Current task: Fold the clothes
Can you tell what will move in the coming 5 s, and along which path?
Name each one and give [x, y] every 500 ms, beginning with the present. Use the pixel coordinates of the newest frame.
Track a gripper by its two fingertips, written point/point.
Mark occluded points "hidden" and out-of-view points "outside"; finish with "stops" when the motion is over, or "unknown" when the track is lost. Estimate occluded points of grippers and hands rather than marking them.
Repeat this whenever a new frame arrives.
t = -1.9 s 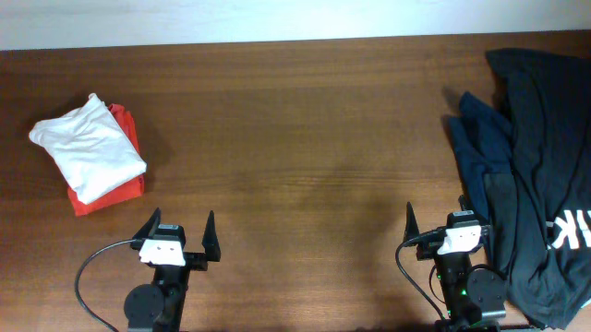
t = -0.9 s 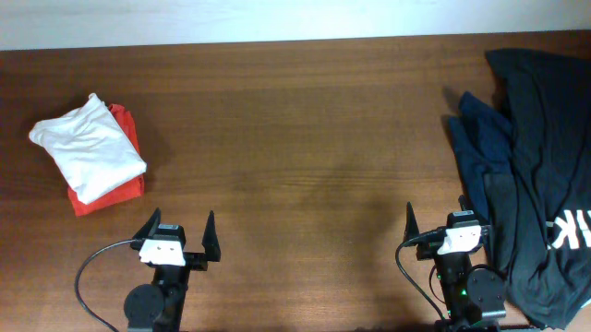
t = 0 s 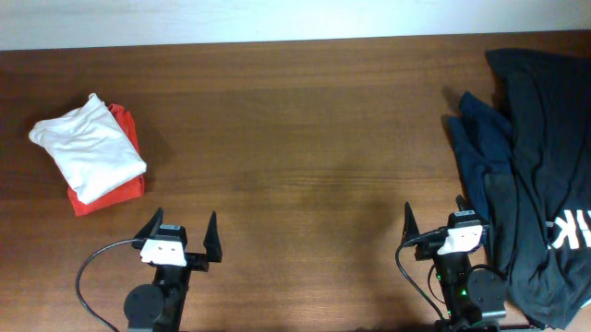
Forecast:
dark green Nike T-shirt: [547, 180] [547, 180] [547, 180] [547, 180] [547, 180] [549, 173] [516, 169] [484, 164] [452, 160] [454, 148] [433, 109]
navy blue garment: [517, 189] [517, 189] [517, 189] [517, 189] [517, 189] [517, 189] [521, 193] [525, 197] [528, 201] [525, 201] [510, 197]
robot's left gripper: [162, 210]/[211, 214] [160, 192]/[210, 194] [163, 188]/[211, 188] [163, 188]/[212, 188] [163, 188]/[212, 188] [163, 188]/[212, 188] [163, 187]/[211, 188] [163, 187]/[211, 187] [259, 212]/[294, 208] [356, 211]/[356, 211] [300, 100]/[300, 100]
robot's right gripper: [408, 204]/[457, 197] [413, 196]/[462, 194] [471, 200]/[511, 229] [491, 201]/[501, 209] [495, 209]/[497, 211] [481, 170]/[482, 171] [338, 185]/[338, 185] [271, 189]/[309, 168] [428, 166]/[479, 176] [447, 178]/[497, 193] [486, 183]/[532, 212]

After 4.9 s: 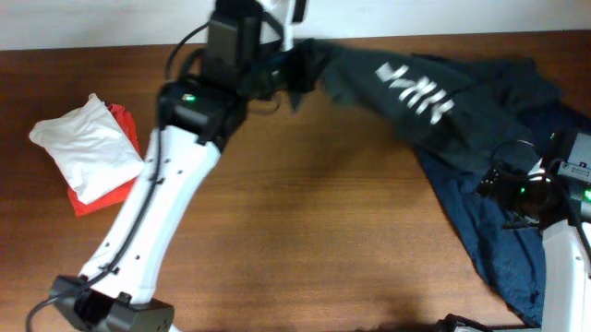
dark green Nike T-shirt: [452, 103] [356, 130] [329, 130] [303, 131] [277, 131] [274, 132] [272, 132] [272, 132] [272, 132] [272, 132] [260, 149]
navy blue garment: [513, 198] [499, 191] [498, 185] [497, 179] [497, 173] [529, 192] [543, 205] stops
robot's left gripper: [333, 53]/[333, 53] [170, 92]/[170, 92] [154, 106]/[196, 88] [262, 161]/[294, 149] [195, 186]/[195, 186] [184, 176]/[184, 176] [185, 173]/[188, 172] [195, 185]/[222, 181] [215, 225]/[239, 214] [203, 225]/[226, 210] [209, 227]/[209, 227]
robot's right gripper: [488, 183]/[534, 212] [472, 187]/[517, 211] [452, 181]/[488, 197] [450, 182]/[488, 197] [443, 180]/[461, 185] [401, 151]/[401, 151] [475, 131]/[497, 139] [455, 154]/[484, 165] stops

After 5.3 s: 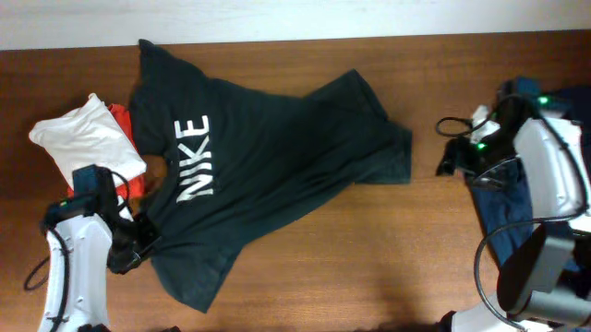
dark green Nike T-shirt: [251, 162] [251, 163] [253, 154] [268, 142] [295, 148] [314, 20] [305, 101] [314, 151] [305, 153] [305, 150] [305, 148]
robot's left gripper: [153, 253]/[153, 253] [152, 249]/[152, 249] [151, 247]/[151, 247] [107, 152]/[107, 152] [83, 57]/[83, 57] outside [195, 148]/[195, 148] [176, 246]/[176, 246] [188, 172]/[188, 172] [184, 162]/[200, 154] [236, 202]/[257, 206]
robot's right gripper: [437, 172]/[464, 182] [375, 160]/[395, 166] [390, 169]/[391, 169] [468, 128]/[469, 128] [530, 64]/[531, 64] outside [485, 151]/[486, 151] [462, 244]/[462, 244] [455, 182]/[455, 182] [439, 161]/[460, 169] [437, 201]/[445, 204]

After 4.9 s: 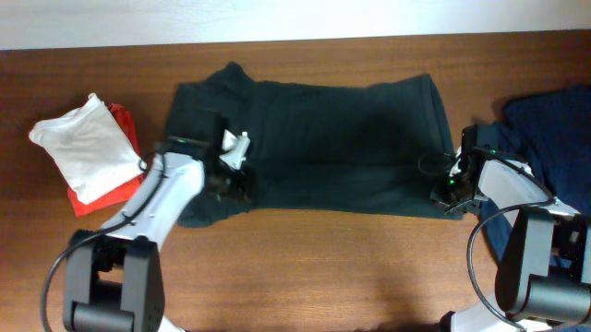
dark green Nike T-shirt: [305, 148] [305, 147] [307, 146] [307, 146] [301, 169] [301, 169] [301, 169] [301, 169] [304, 173] [308, 177] [307, 181]
robot's left gripper: [233, 187]/[253, 188] [242, 207]/[242, 207] [187, 172]/[231, 171] [180, 213]/[180, 213] [126, 235]/[126, 235] [144, 170]/[165, 165] [192, 79]/[212, 79] [218, 90]/[233, 91] [228, 99]/[228, 99] [224, 133]/[224, 133] [224, 127]/[224, 127]
robot's right gripper: [437, 201]/[445, 204] [437, 201]/[444, 204] [437, 201]/[444, 204] [437, 202]/[444, 205] [441, 224]/[445, 226] [449, 170]/[466, 177] [439, 167]/[461, 175] [439, 167]/[461, 175] [425, 117]/[448, 122] [404, 90]/[425, 94] [423, 110]/[424, 110]

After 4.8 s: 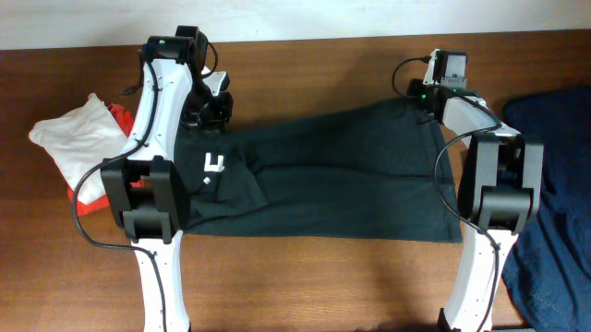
dark green Nike T-shirt: [308, 177] [305, 187] [304, 198] [301, 205] [295, 207] [294, 206] [290, 207] stops
robot's left gripper: [224, 132]/[224, 132] [207, 122]/[207, 122] [190, 193]/[190, 193] [182, 211]/[207, 208] [161, 193]/[184, 184] [176, 204]/[176, 204] [139, 227]/[141, 226] [162, 171]/[175, 166] [139, 200]/[149, 196] [136, 193]/[152, 186] [172, 248]/[192, 239]
robot's right gripper: [415, 93]/[416, 93] [461, 128]/[461, 128] [462, 186]/[462, 186] [456, 202]/[471, 205] [456, 201]/[472, 204] [456, 201]/[472, 204] [456, 199]/[472, 201] [454, 197]/[470, 200] [453, 197]/[470, 200] [454, 198]/[470, 201] [452, 200]/[472, 204]

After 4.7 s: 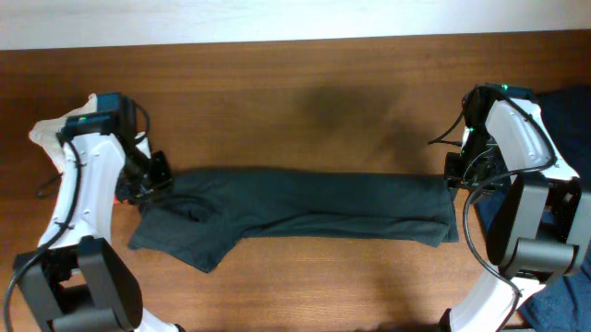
dark green Nike T-shirt: [286, 209] [286, 209] [286, 208] [295, 205] [295, 205] [292, 206] [290, 206] [290, 206] [290, 206] [290, 206] [297, 203]
robot's left gripper: [155, 200]/[171, 193] [193, 274]/[211, 261] [209, 266]/[209, 266] [221, 193]/[222, 192] [210, 181]/[225, 176] [160, 223]/[177, 213] [138, 205]/[162, 189] stops
robot's right gripper: [453, 199]/[472, 203] [451, 200]/[472, 204] [451, 201]/[471, 204] [451, 201]/[471, 205] [451, 201]/[471, 205] [450, 200]/[471, 204] [445, 198]/[470, 206] [424, 211]/[447, 217] [429, 221]/[449, 228] [427, 233]/[427, 233] [442, 173]/[442, 173]

